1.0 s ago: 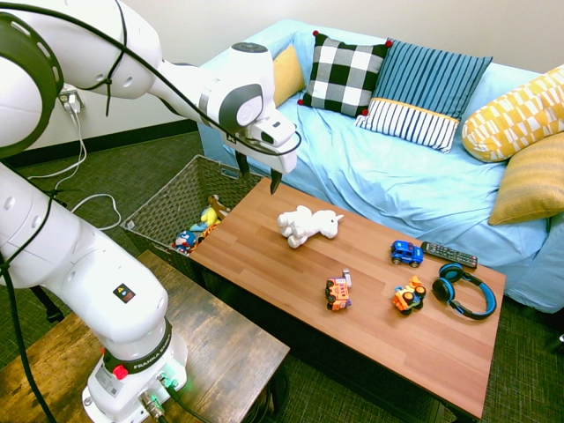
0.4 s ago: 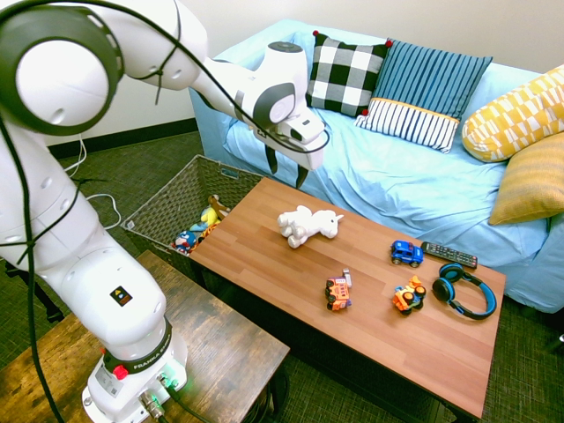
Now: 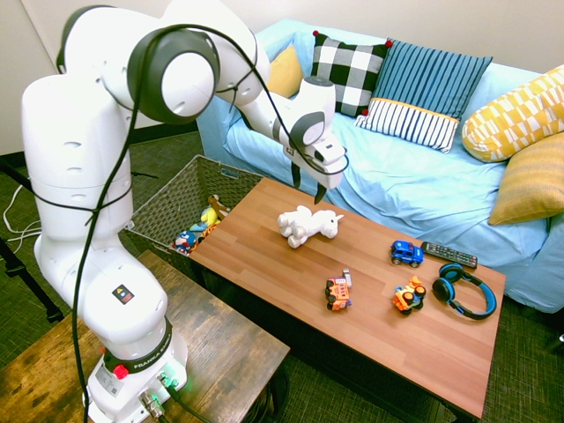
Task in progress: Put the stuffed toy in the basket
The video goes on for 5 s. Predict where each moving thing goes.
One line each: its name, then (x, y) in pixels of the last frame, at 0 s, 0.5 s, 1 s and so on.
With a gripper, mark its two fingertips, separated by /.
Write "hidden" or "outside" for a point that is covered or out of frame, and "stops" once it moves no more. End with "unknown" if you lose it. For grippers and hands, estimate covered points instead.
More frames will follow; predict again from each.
white stuffed unicorn: (308, 226) (308, 226) (308, 226) (308, 226) (308, 226) (308, 225) (304, 216) (277, 188) (251, 178) (229, 179) (208, 180)
gripper: (316, 201)/(298, 186) (324, 220)/(309, 205) (327, 221)/(312, 206) (319, 228)/(308, 213) (321, 235)/(311, 220) (319, 233)/(310, 220) (314, 224)/(310, 218) (288, 182)/(286, 180) (264, 166)/(262, 165) (227, 159)/(224, 158) (217, 177)/(214, 176)

